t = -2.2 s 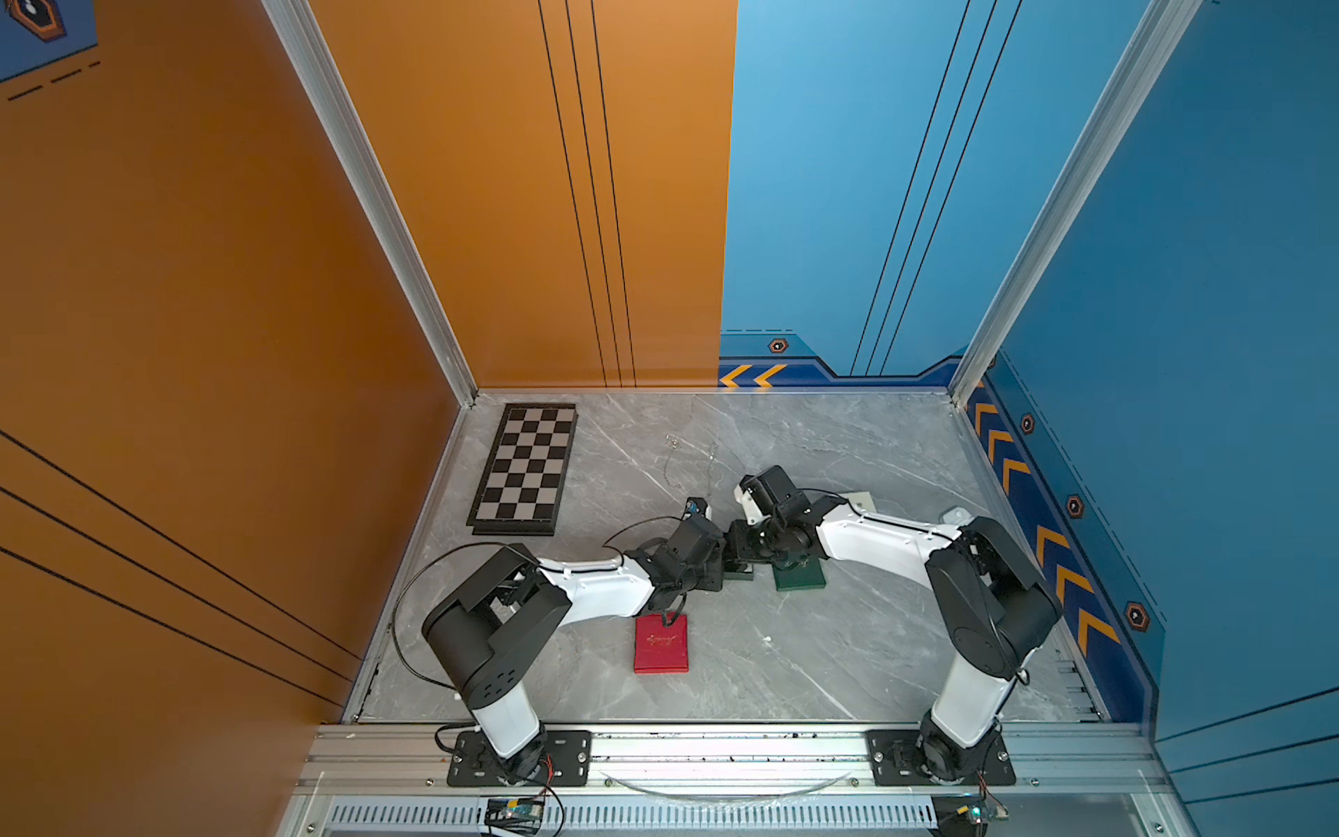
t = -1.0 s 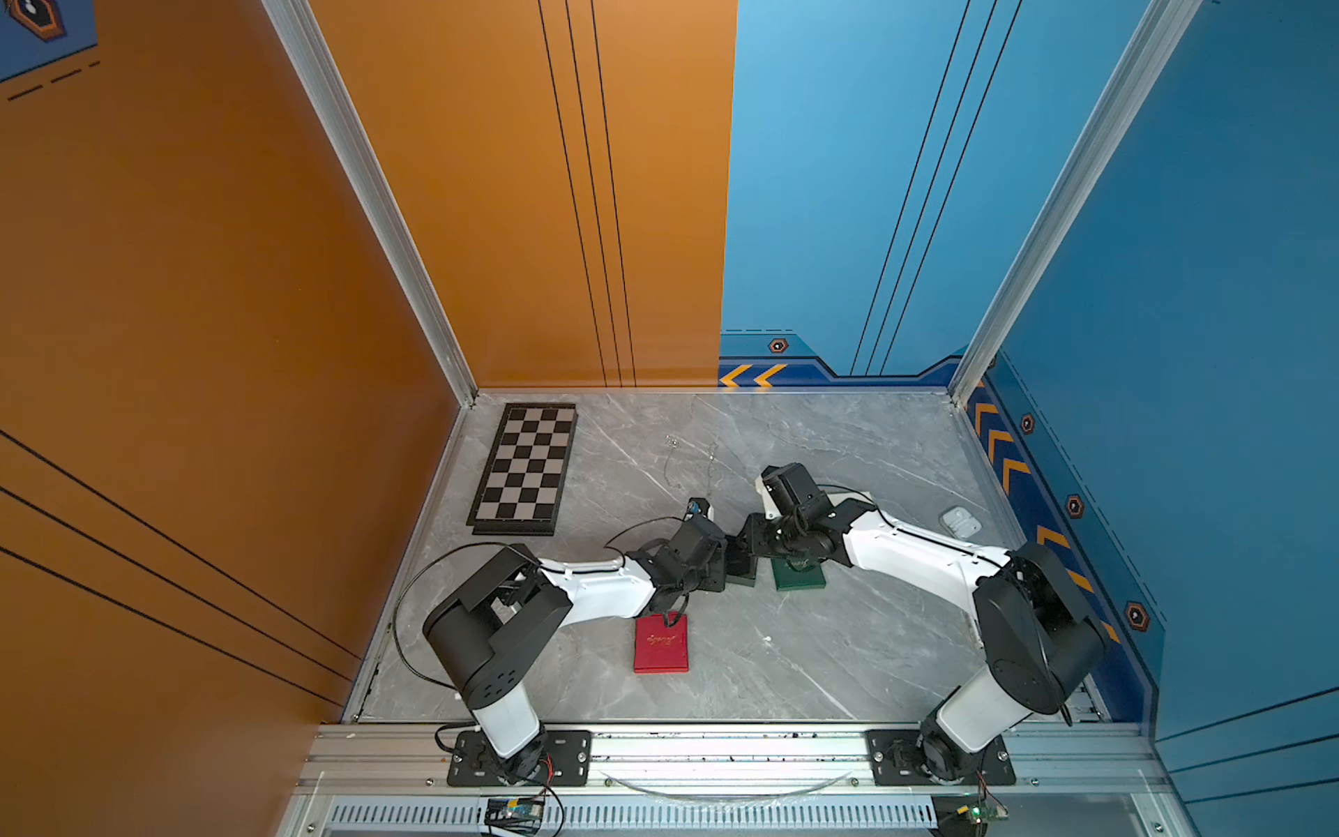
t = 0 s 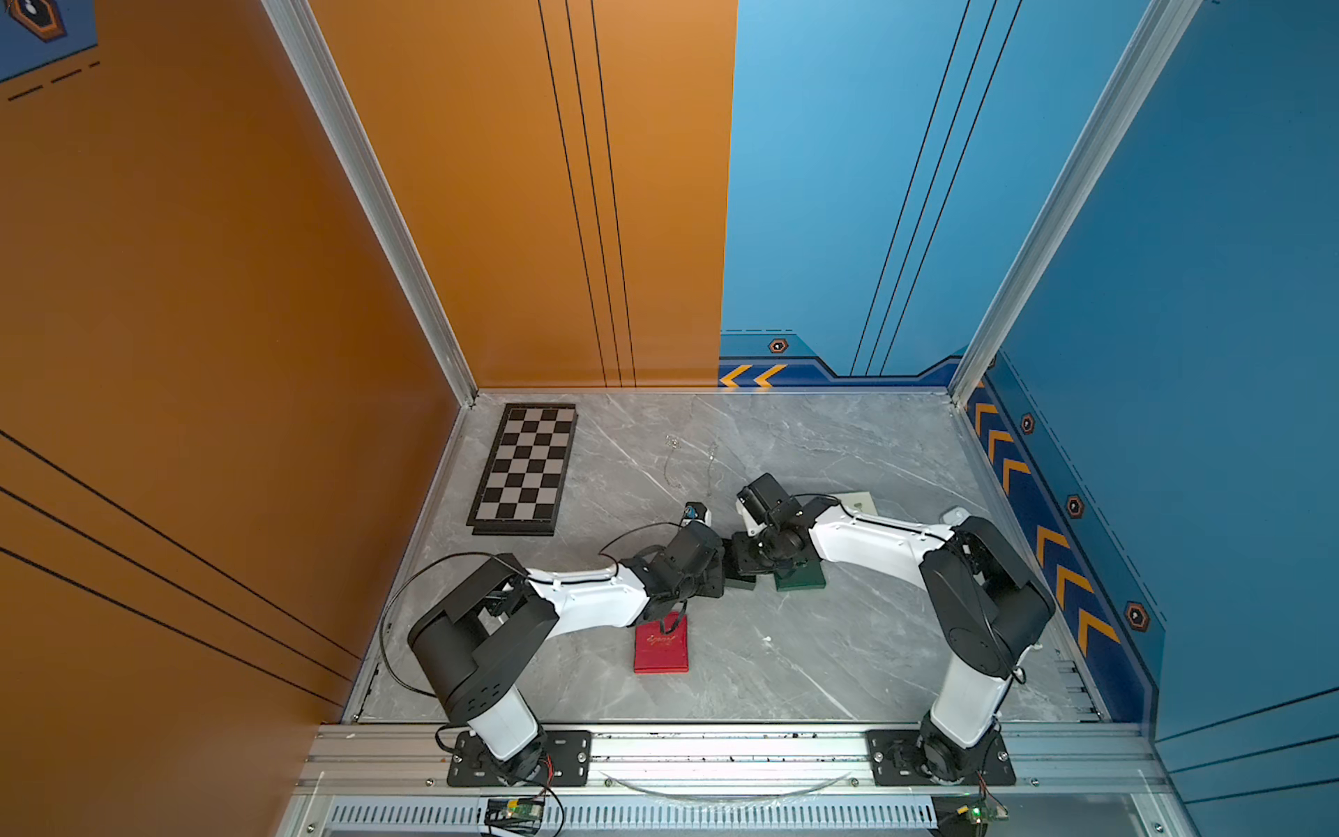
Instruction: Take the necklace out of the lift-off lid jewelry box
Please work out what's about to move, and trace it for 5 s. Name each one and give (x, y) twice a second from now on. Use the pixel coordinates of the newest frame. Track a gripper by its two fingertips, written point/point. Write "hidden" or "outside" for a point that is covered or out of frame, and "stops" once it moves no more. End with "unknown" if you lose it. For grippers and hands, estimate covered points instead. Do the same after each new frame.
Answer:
robot's left gripper: (714, 565)/(718, 566) (699, 558)/(712, 559) (669, 547)/(685, 548) (672, 559)/(688, 560) (703, 569)/(717, 571) (715, 581)/(727, 583) (707, 573)/(720, 575) (701, 570)/(714, 572) stops
robot's right gripper: (735, 564)/(744, 564) (743, 572)/(754, 569) (753, 548)/(781, 541) (774, 559)/(817, 551) (780, 564)/(823, 557) (778, 564)/(821, 557) (776, 565)/(819, 558) (772, 566)/(817, 558) (774, 570)/(818, 562) (777, 565)/(819, 558) (761, 554)/(804, 546)

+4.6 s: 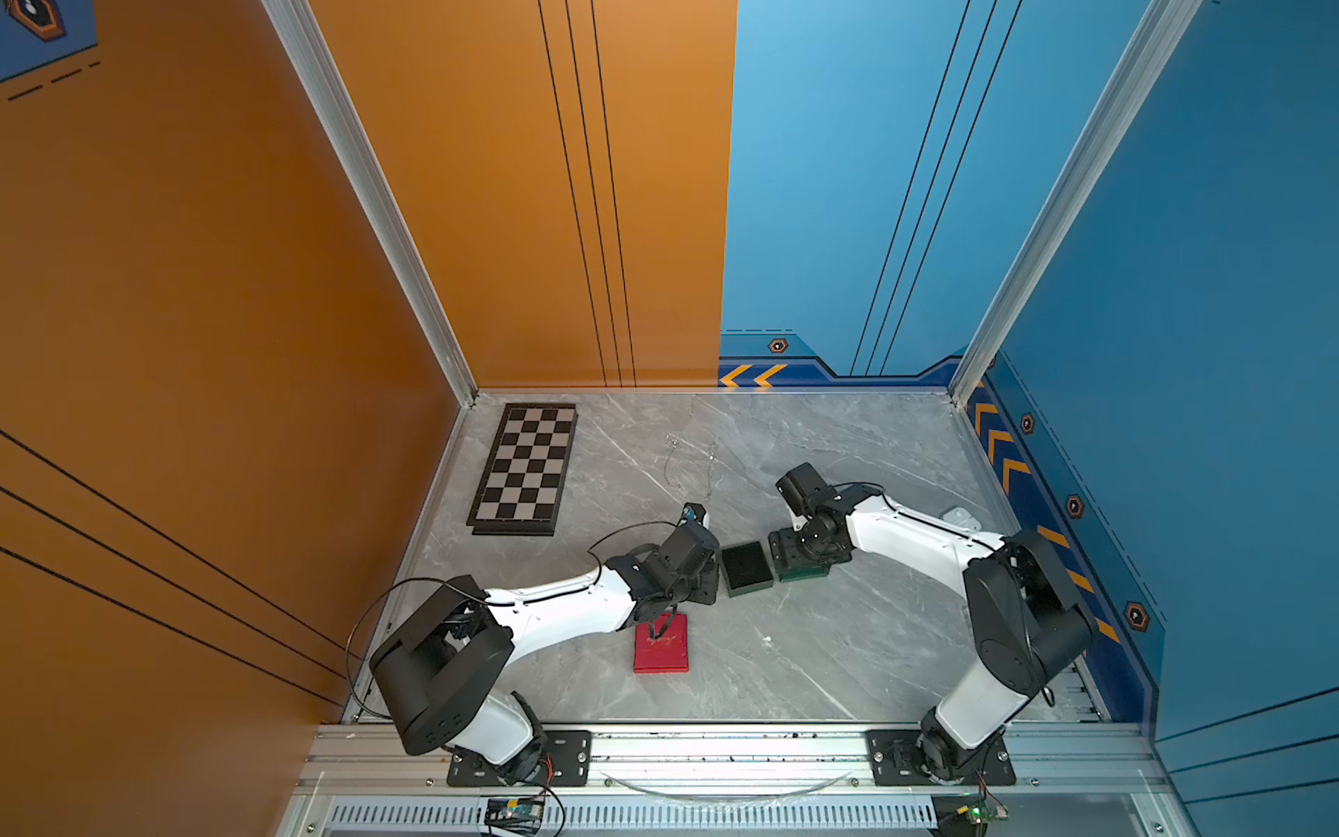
green box lid: (801, 559) (776, 550) (747, 569) (745, 569) (746, 568) (746, 566) (755, 558) (786, 531) (800, 520) stops
robot's left gripper: (700, 569)/(713, 571) (695, 574)/(708, 576) (692, 574)/(706, 577) (691, 577)/(704, 579) (693, 578)/(707, 581) (694, 579)/(707, 582) (690, 576)/(704, 579) (666, 565)/(682, 567) (657, 566)/(672, 568) (649, 567)/(669, 570) (633, 573)/(656, 575)
robot's right gripper: (777, 561)/(820, 555) (753, 554)/(796, 545) (725, 571)/(768, 560) (723, 569)/(766, 558) (723, 567)/(766, 556) (724, 570)/(767, 558) (726, 569)/(768, 558) (770, 529)/(811, 525) (779, 523)/(820, 519) (779, 525)/(826, 520) (781, 508)/(831, 503)

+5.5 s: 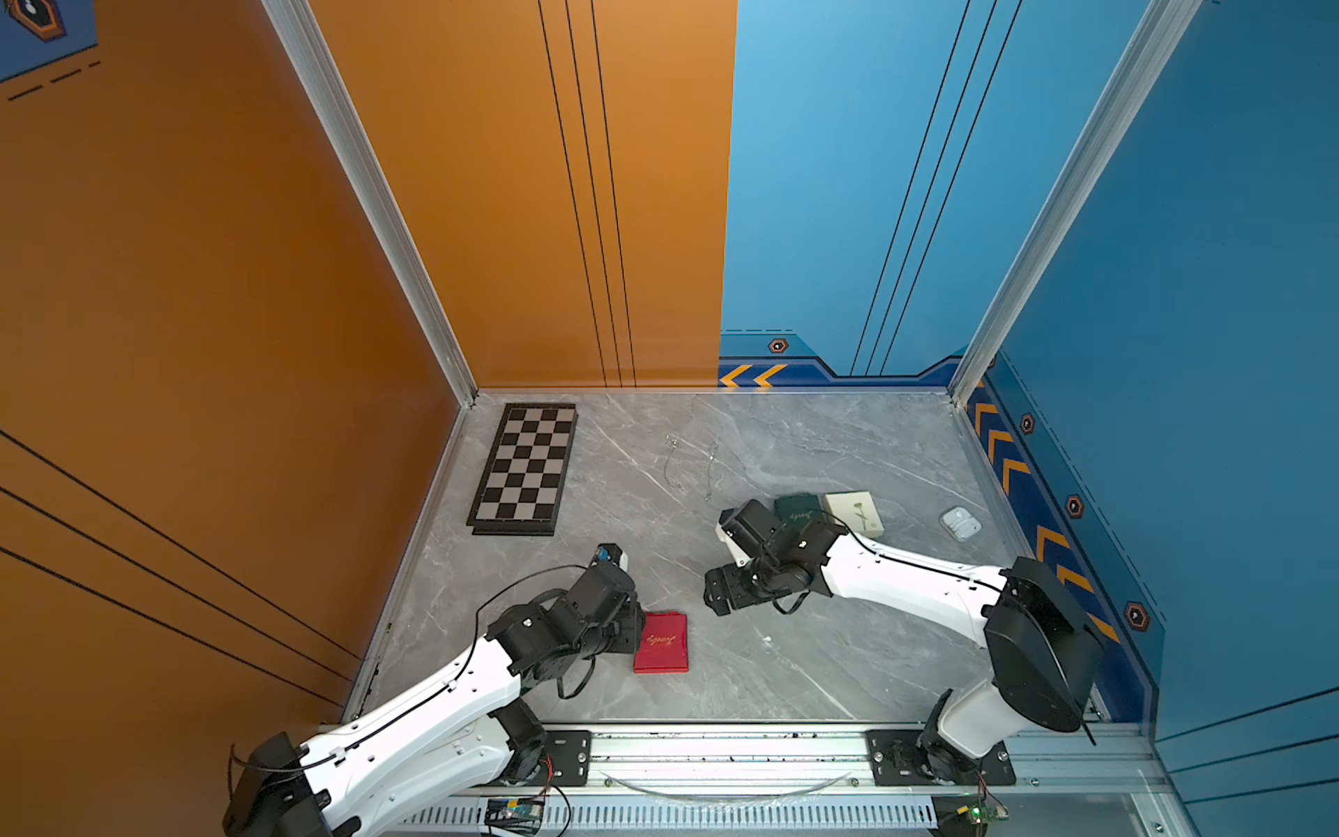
red box lid: (661, 642) (661, 642) (661, 642) (670, 624) (679, 591) (685, 568) stops
robot's left gripper: (623, 619)/(645, 620) (620, 652)/(641, 651) (629, 651)/(651, 649) (643, 640)/(663, 638) (654, 598)/(673, 595) (666, 575)/(686, 573) (649, 563)/(674, 561) (582, 565)/(616, 557) (575, 577)/(614, 568) stops
robot's right gripper: (707, 600)/(750, 588) (670, 631)/(705, 620) (669, 643)/(692, 637) (679, 624)/(691, 622) (683, 574)/(695, 573) (689, 544)/(700, 542) (699, 540)/(719, 537) (685, 554)/(726, 536) (671, 575)/(713, 545) stops

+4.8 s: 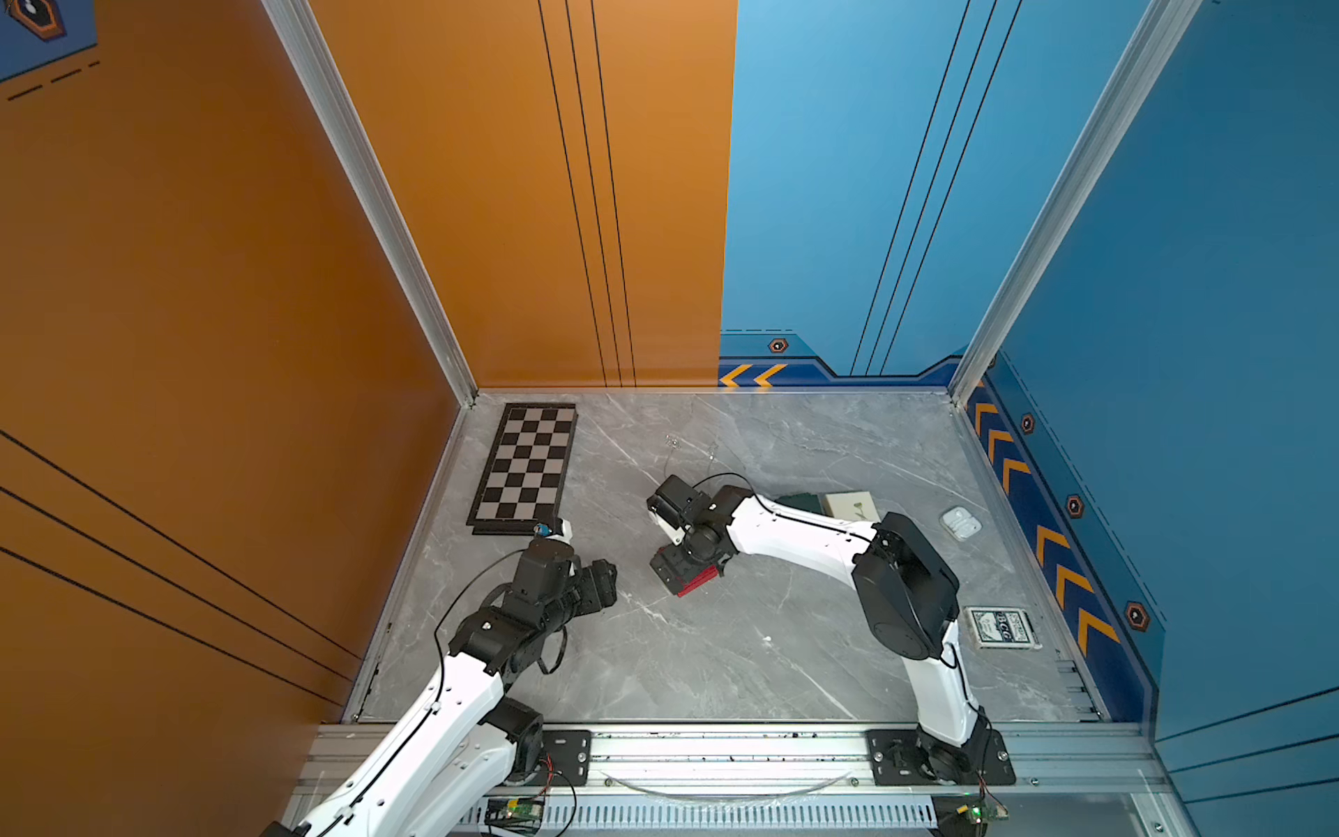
red box lid: (688, 565) (688, 565) (693, 561) (713, 545) (722, 546) (718, 559) (720, 567) (720, 575) stops
robot's left gripper: (573, 580)/(614, 570) (573, 581)/(616, 571) (578, 579)/(620, 570) (629, 572)/(668, 575) (660, 574)/(699, 598) (684, 580)/(718, 619) stops
robot's right gripper: (666, 579)/(705, 547) (669, 581)/(707, 550) (675, 573)/(710, 547) (699, 545)/(736, 526) (705, 555)/(742, 536) (702, 570)/(738, 549) (706, 581)/(741, 558) (706, 591)/(740, 566) stops

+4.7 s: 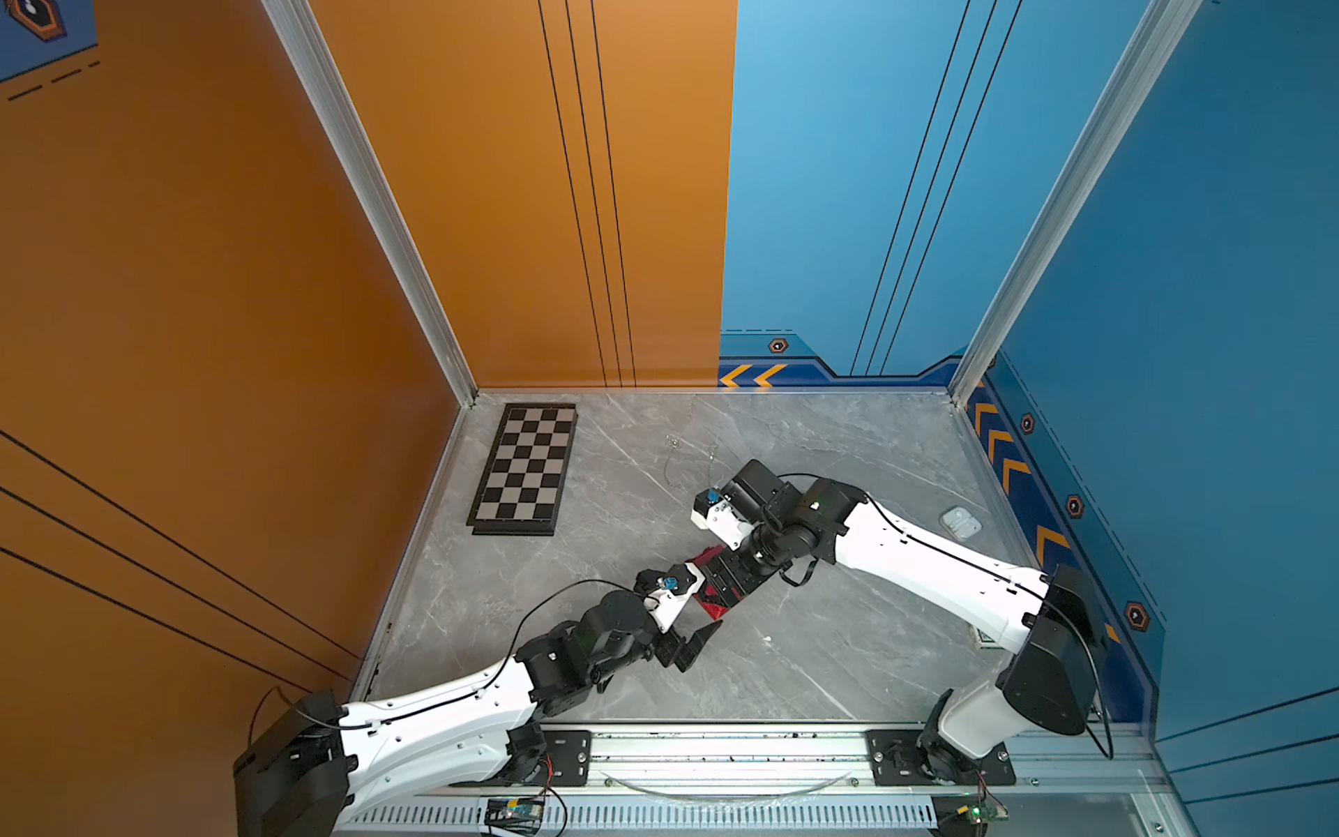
red box lid: (716, 582) (715, 583) (713, 584) (713, 583) (709, 580) (709, 580) (709, 580) (711, 582) (714, 577) (722, 562) (737, 543)
robot's right gripper: (702, 598)/(735, 572) (697, 601)/(731, 575) (696, 600)/(730, 574) (695, 599)/(728, 574) (693, 595)/(726, 571) (693, 594)/(727, 570) (693, 595)/(727, 571) (695, 598)/(729, 574) (699, 590)/(733, 569) (704, 579)/(737, 562) (740, 536)/(778, 528)

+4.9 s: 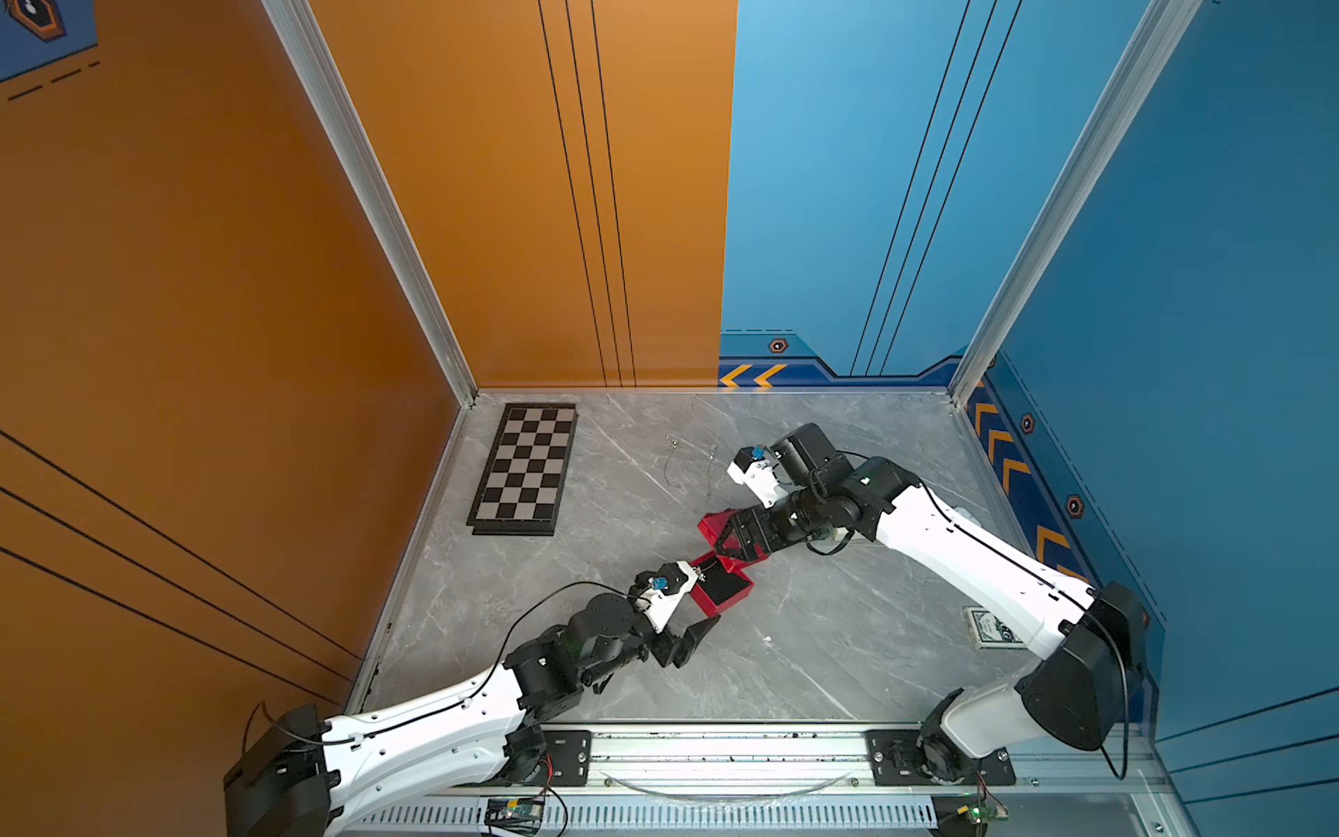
red box lid: (734, 538) (746, 556) (757, 575) (766, 590) stops
red box base with black insert: (718, 584) (716, 584) (715, 584) (713, 584) (713, 584) (713, 584) (713, 584) (713, 584) (711, 577) (705, 560) (700, 559)
robot's left gripper: (686, 579)/(717, 617) (686, 579)/(716, 617) (683, 580)/(714, 618) (682, 581)/(713, 620) (681, 580)/(712, 619) (681, 580)/(712, 619) (681, 580)/(712, 619) (681, 580)/(712, 618) (680, 578)/(713, 619) (674, 577)/(713, 617) (609, 549)/(658, 563)
robot's right gripper: (718, 549)/(752, 536) (775, 574)/(818, 570) (746, 594)/(788, 586) (742, 582)/(787, 574) (750, 537)/(775, 533) (726, 563)/(744, 556) (724, 567)/(736, 563) (723, 569)/(728, 567) (725, 568)/(726, 567) (727, 541)/(728, 541) (719, 556)/(720, 555)

